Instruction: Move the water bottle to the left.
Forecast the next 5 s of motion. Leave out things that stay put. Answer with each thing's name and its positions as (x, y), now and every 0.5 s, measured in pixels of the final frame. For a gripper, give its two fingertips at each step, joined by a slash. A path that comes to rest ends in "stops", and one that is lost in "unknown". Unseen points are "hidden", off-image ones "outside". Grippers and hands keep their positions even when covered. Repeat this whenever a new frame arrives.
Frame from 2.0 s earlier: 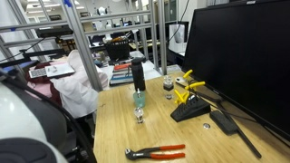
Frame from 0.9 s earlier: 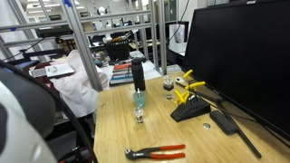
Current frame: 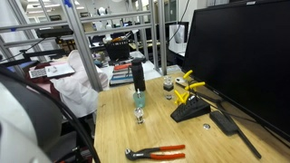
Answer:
blue and white water bottle: hidden hidden hidden hidden hidden hidden hidden (123, 124) (129, 129) (134, 134) (137, 130)
black robot gripper: outside outside outside outside outside outside outside (123, 126)/(123, 118) (133, 130)/(126, 121) (143, 135)/(130, 125) (146, 132)/(132, 122)

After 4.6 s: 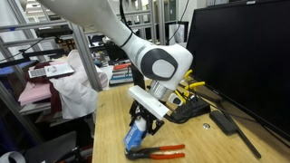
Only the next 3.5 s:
blue and white water bottle: (135, 135) (138, 129) (142, 125) (148, 124) (155, 123) (158, 125) (153, 127) (152, 128)
black robot gripper: (145, 135)/(130, 125) (146, 131)/(133, 121) (149, 128)/(137, 117) (155, 126)/(143, 116) (161, 125)/(150, 114) (163, 128)/(155, 115) (152, 130)/(146, 113) (143, 130)/(138, 113)

